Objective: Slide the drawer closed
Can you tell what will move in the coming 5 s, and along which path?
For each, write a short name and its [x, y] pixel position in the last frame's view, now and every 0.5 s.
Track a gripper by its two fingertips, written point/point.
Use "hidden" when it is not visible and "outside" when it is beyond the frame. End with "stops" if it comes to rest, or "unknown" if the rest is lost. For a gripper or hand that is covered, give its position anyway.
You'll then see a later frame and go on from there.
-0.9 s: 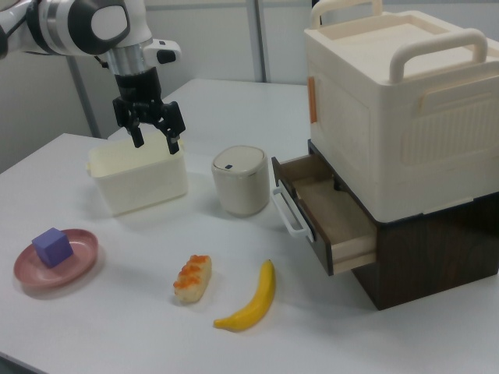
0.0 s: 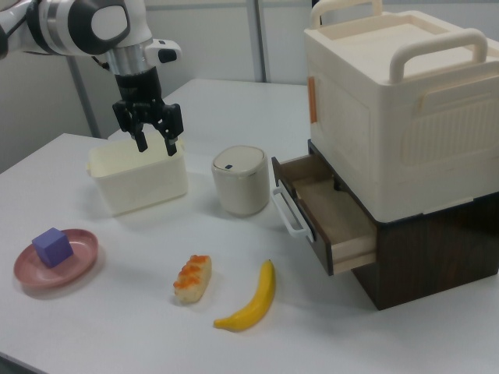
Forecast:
dark wooden drawer with white handle: [348, 201] [348, 201] [348, 201] [348, 201] [348, 201] [351, 200] [360, 198] [372, 195] [383, 192] [389, 190] [389, 190]
black robot gripper: [143, 150]/[172, 154] [154, 155]/[163, 155] [171, 173]/[176, 172] [191, 194]/[196, 193] [228, 211]/[232, 209] [264, 222]/[269, 220] [279, 219]/[283, 218] [278, 209]/[283, 207] [278, 198]/[282, 196] [254, 183]/[264, 183] [207, 165]/[227, 167]

